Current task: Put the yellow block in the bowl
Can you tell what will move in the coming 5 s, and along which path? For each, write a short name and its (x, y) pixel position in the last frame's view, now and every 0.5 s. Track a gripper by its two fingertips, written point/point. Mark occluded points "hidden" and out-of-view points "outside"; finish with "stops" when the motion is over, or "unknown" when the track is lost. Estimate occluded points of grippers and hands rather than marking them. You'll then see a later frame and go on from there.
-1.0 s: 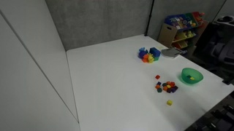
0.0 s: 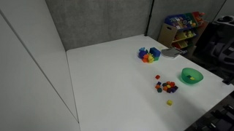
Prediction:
yellow block: (170, 103) (170, 103) (170, 103) (170, 103) (170, 103) (170, 103) (170, 103) hidden hidden (171, 90) (184, 77)
gripper: (233, 47)/(226, 54) (214, 56)/(209, 62) (196, 68)/(190, 75) (184, 78)/(178, 84) (179, 81)/(174, 88) (174, 86)/(169, 92) (174, 94)/(169, 101) (174, 99)/(169, 106) (171, 102)/(169, 104) (171, 90)/(169, 92) (187, 77)/(184, 78)

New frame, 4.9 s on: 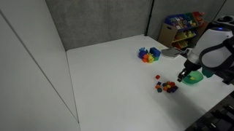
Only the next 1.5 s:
yellow block: (180, 79) (195, 70) (193, 77) (192, 79)
gripper: (181, 80)/(179, 81) (199, 71)/(196, 72) (204, 67)/(197, 69) (202, 69)/(195, 72)

